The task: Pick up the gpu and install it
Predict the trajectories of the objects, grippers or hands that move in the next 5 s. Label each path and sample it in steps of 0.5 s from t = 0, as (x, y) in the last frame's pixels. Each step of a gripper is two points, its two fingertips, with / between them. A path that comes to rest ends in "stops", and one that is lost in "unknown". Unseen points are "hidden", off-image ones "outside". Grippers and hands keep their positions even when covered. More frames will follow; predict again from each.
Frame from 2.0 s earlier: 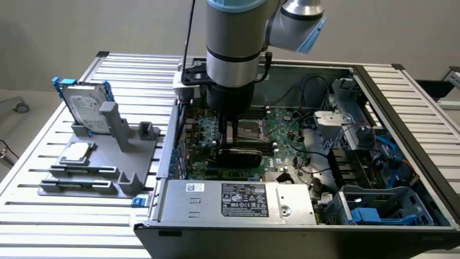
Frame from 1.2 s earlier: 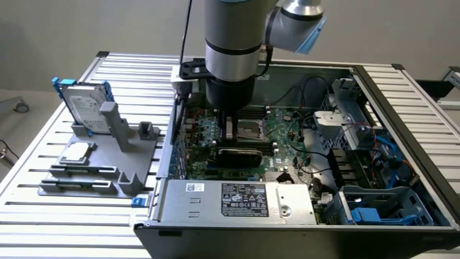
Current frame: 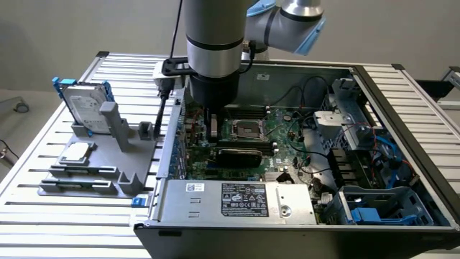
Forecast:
gripper: (214, 140)/(214, 140) (210, 138)/(210, 138) (205, 138)/(205, 138) (201, 139)/(201, 139) (198, 139)/(198, 140) (196, 138)/(196, 138) (193, 138)/(193, 139) stops

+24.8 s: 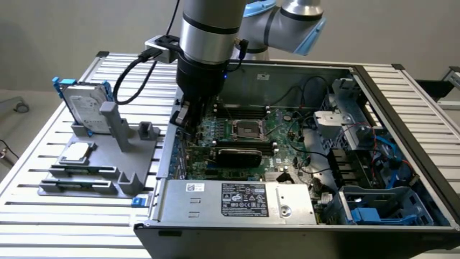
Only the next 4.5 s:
gripper: (190, 138)/(189, 138) (189, 136)/(189, 137) (189, 135)/(188, 135) (189, 136)/(188, 136) (189, 137)/(188, 137) (189, 138)/(188, 138) (189, 138)/(188, 138) (189, 137)/(189, 137) (194, 136)/(194, 137) (201, 136)/(201, 136)

